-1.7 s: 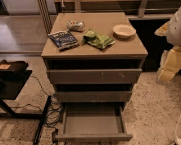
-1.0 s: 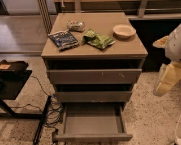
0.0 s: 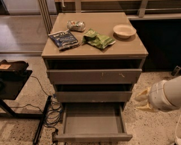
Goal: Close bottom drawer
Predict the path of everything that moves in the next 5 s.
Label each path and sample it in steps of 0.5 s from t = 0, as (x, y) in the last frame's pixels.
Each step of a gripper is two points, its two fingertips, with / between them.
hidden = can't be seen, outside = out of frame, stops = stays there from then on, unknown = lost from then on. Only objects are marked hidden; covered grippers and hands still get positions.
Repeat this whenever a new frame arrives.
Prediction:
robot gripper with yellow fingers: (135, 99)/(135, 106) (135, 101)/(135, 105) (131, 108)/(131, 110) (125, 117)/(125, 119) (123, 121)/(123, 123) (122, 123)/(122, 125) (121, 124)/(121, 125) (119, 124)/(119, 126) (119, 125)/(119, 127) (118, 129)/(118, 131) (117, 133)/(117, 135)

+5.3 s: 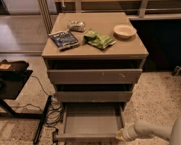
grey cabinet drawer: (94, 123) (94, 123) (94, 123) (94, 123) (94, 123) (93, 121) (94, 117) (94, 115) stops
robot gripper with yellow fingers: (116, 135)/(116, 137) (114, 140)/(114, 142) (112, 143)/(112, 144) (112, 143)/(112, 144) (112, 143)/(112, 144) (110, 137)/(113, 144) (109, 134)/(112, 144) (108, 127)/(110, 133) (107, 119)/(107, 121) stops

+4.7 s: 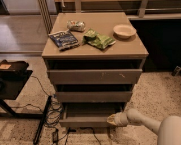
robot gripper with yellow fingers: (107, 119)/(107, 121) (107, 119)/(107, 121) (107, 119)/(107, 121) (107, 119)/(107, 121) (107, 119)/(107, 121) (111, 112)/(108, 130) (112, 110)/(108, 133) (112, 113)/(109, 135) (111, 121)/(110, 132) (108, 125)/(108, 127) (105, 125)/(105, 126)

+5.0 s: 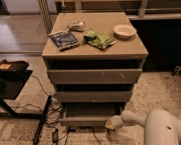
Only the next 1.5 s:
grey cabinet drawer: (94, 113) (93, 112) (93, 110) (93, 108)
robot gripper with yellow fingers: (105, 125)/(105, 126) (106, 124)/(106, 126) (107, 120)/(106, 129) (108, 114)/(106, 133)

